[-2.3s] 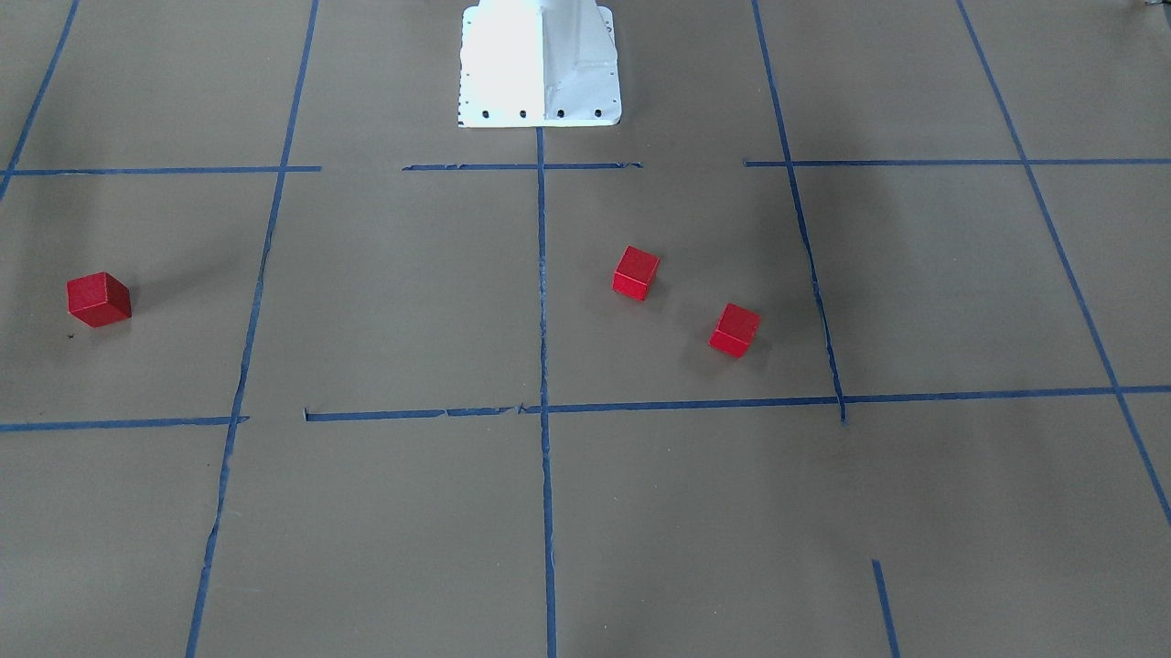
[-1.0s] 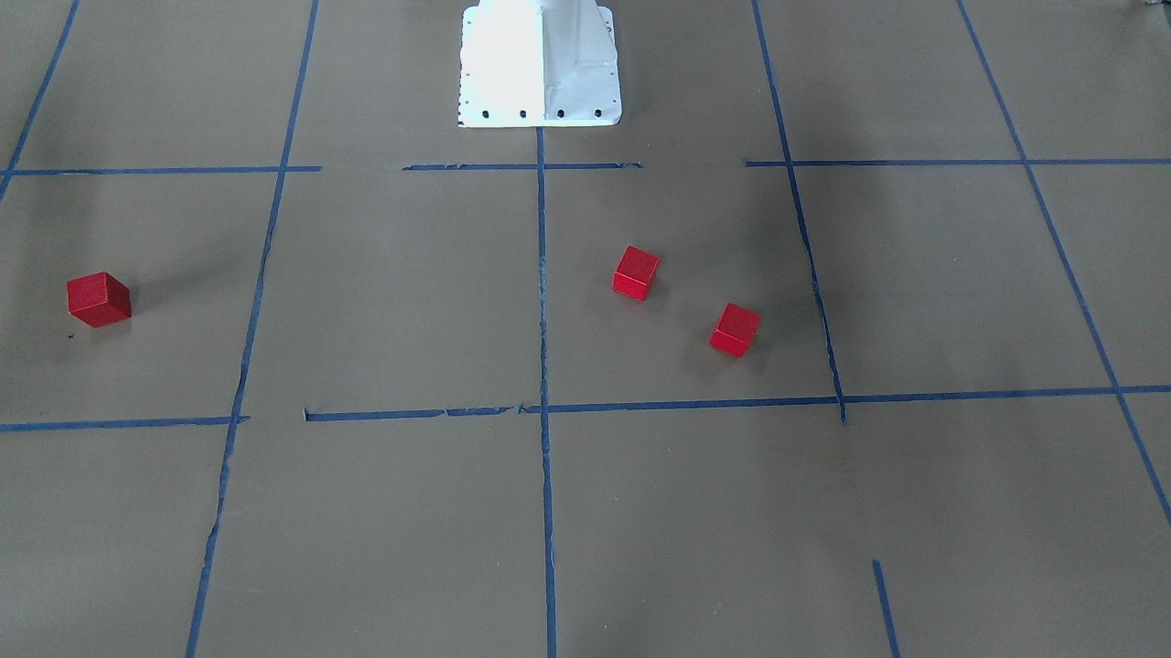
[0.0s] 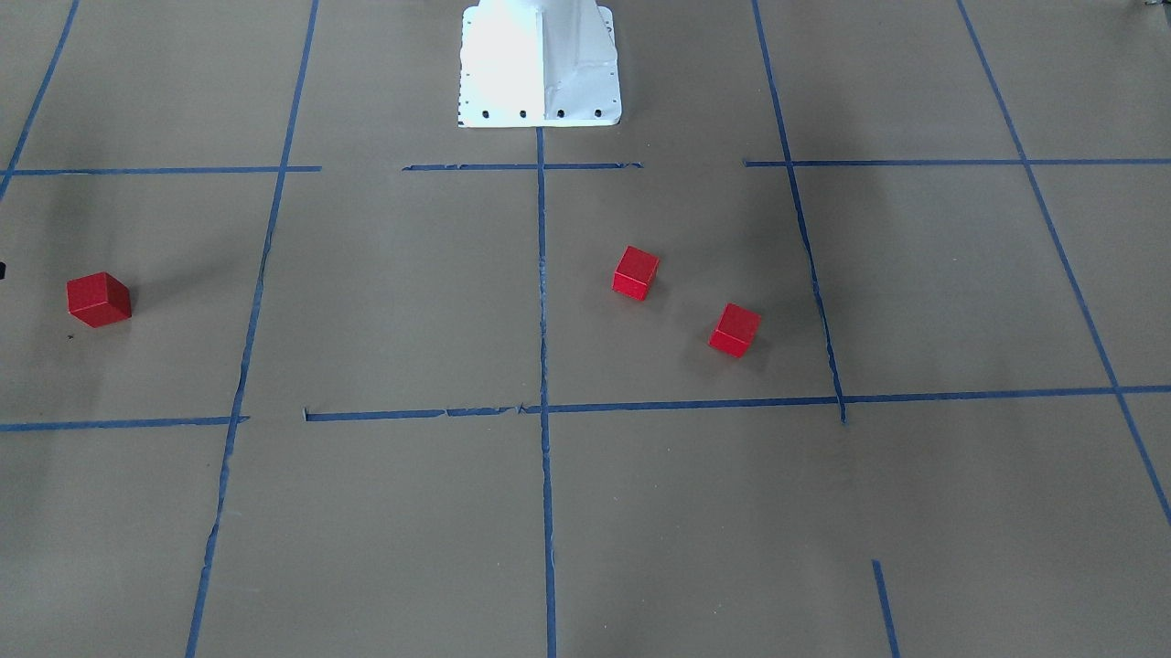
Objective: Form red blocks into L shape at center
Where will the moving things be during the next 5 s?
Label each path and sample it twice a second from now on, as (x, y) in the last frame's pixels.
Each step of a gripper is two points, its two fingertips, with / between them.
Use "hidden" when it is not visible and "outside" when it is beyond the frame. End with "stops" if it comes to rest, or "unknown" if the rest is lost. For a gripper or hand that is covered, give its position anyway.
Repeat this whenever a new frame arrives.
red block: (99, 300) (99, 300) (99, 300) (121, 300) (154, 300) (274, 279) (437, 248) (506, 241) (527, 245) (542, 249) (544, 250)
robot's right gripper: outside (101, 281)/(32, 298) (114, 283)/(47, 299) (118, 285)/(56, 300) (144, 291)/(106, 303) (299, 277)/(264, 287) (480, 242)/(445, 244) (559, 234)/(524, 233) (565, 242)/(530, 241) stops

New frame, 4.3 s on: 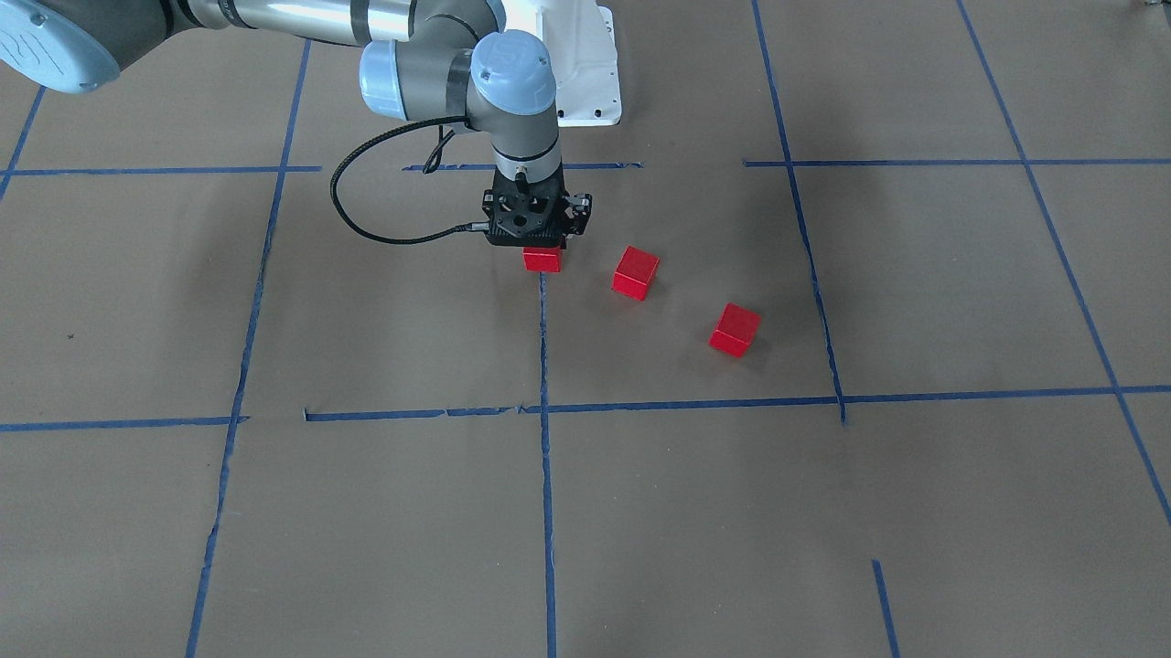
red block: (635, 274) (635, 274) (635, 274) (635, 274) (635, 274) (635, 274) (635, 274) (635, 274) (635, 274) (628, 278) (608, 289)
robot's left gripper: outside outside outside outside/(1164, 174) (1101, 203)/(1035, 178) (892, 227)/(829, 194) (756, 247)/(698, 212) (711, 276)/(656, 243) (681, 282)/(625, 255) (666, 284)/(614, 261) (651, 283)/(617, 269)
robot's right gripper: (563, 246)/(528, 244) (560, 245)/(525, 245) (570, 243)/(518, 243) (572, 231)/(510, 234) (511, 207)/(445, 212) (459, 211)/(393, 215) (430, 213)/(363, 217) stops

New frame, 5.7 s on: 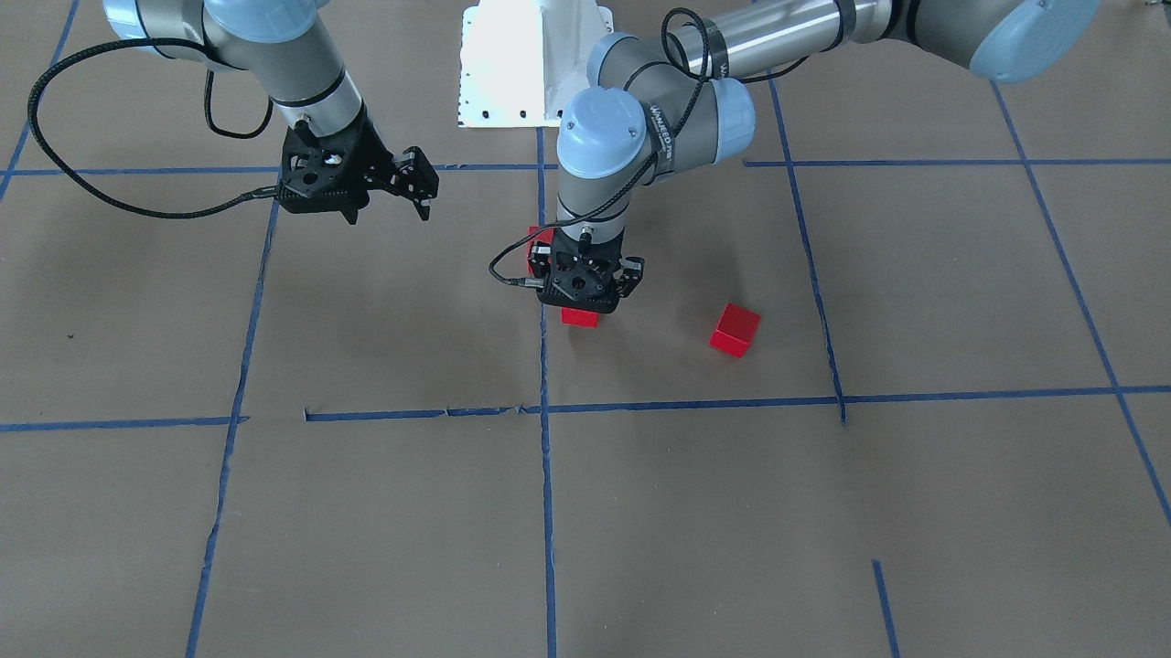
red block: (582, 303) (567, 292) (553, 282) (543, 274) stops
robot's left gripper: (601, 306)/(564, 300) (565, 280)/(528, 280) (562, 275)/(525, 275) (562, 276)/(526, 276) (562, 278)/(524, 278) (575, 277)/(513, 276) (653, 297)/(588, 287) (746, 332)/(684, 311) (770, 345)/(710, 323) (770, 349)/(712, 329) (751, 348)/(714, 334)
robot's right gripper: (424, 218)/(358, 221) (408, 218)/(342, 220) (376, 219)/(309, 220) stops

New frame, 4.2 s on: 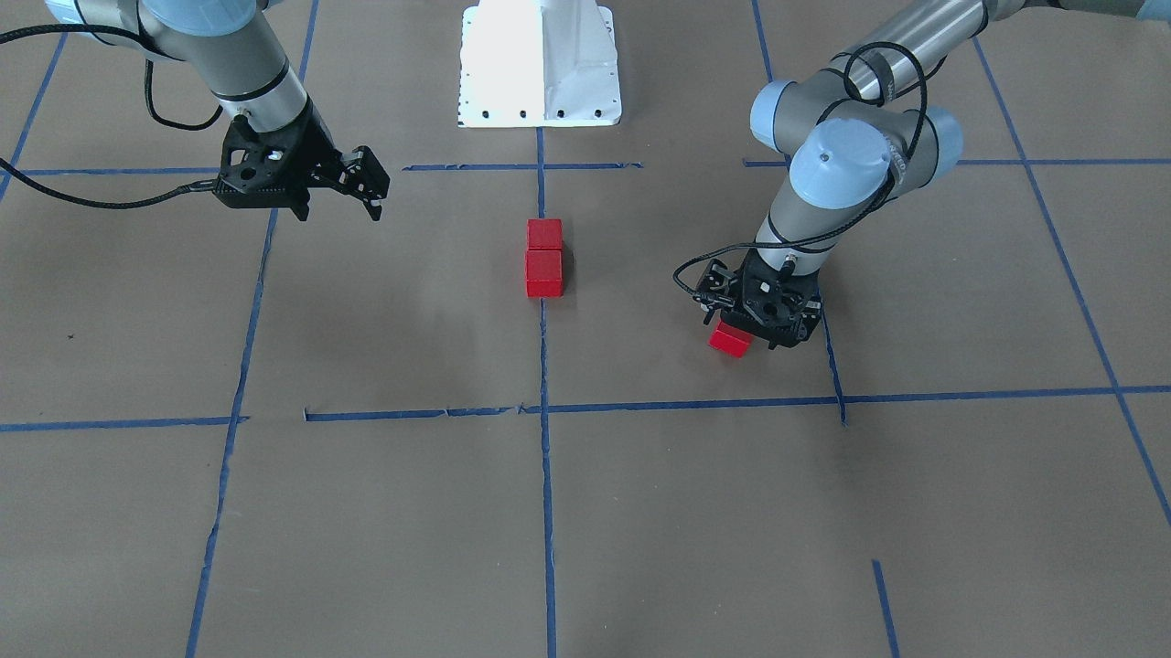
red block: (734, 331) (730, 330) (726, 329) (690, 305) (654, 281) (618, 258) (610, 259) (601, 260) (591, 261) stops
robot's left gripper: (771, 348)/(712, 326) (766, 350)/(712, 330) (744, 344)/(708, 333) (712, 301)/(674, 305) (666, 269)/(638, 288) (632, 249)/(620, 277) (615, 248)/(612, 278) (602, 252)/(604, 283) (595, 256)/(597, 286) (586, 264)/(589, 294) (586, 261)/(589, 291)

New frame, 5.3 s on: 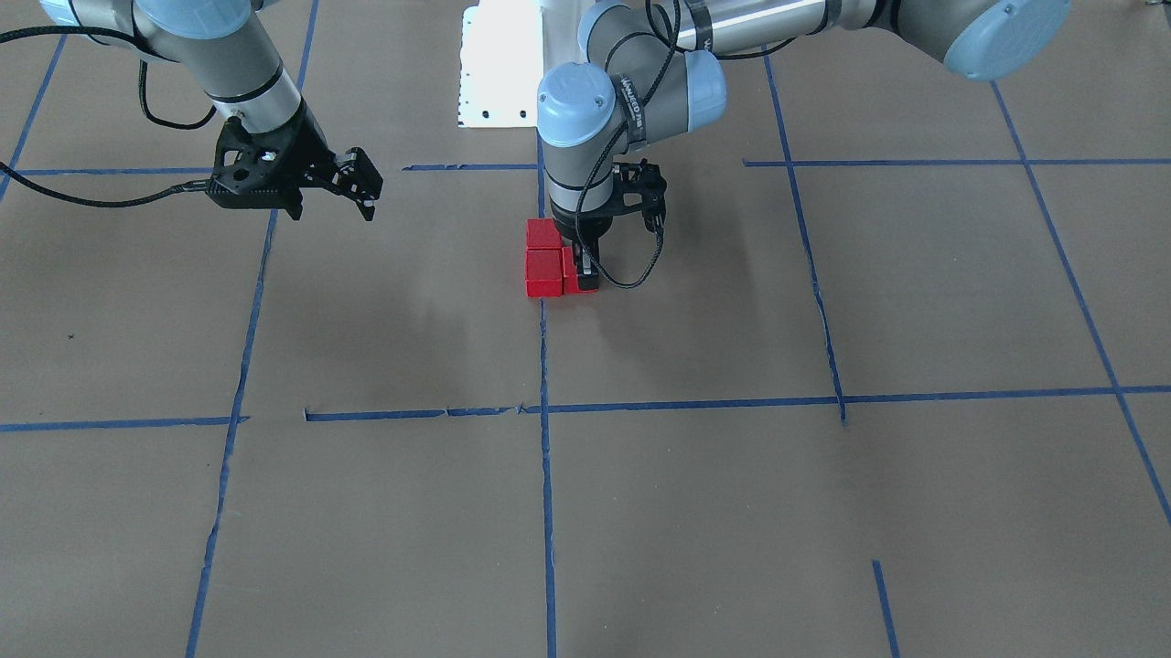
robot's left gripper: (585, 260)/(588, 290) (585, 247)/(590, 297) (586, 240)/(590, 293) (650, 220)/(645, 275) (792, 245)/(765, 298) (984, 255)/(934, 295) (1169, 237)/(1102, 257) outside outside stops
robot's right gripper: (369, 218)/(302, 217) (369, 217)/(302, 216) (369, 216)/(302, 215) (335, 218)/(266, 217) (220, 231)/(146, 235) (82, 243)/(1, 256) outside outside outside outside outside

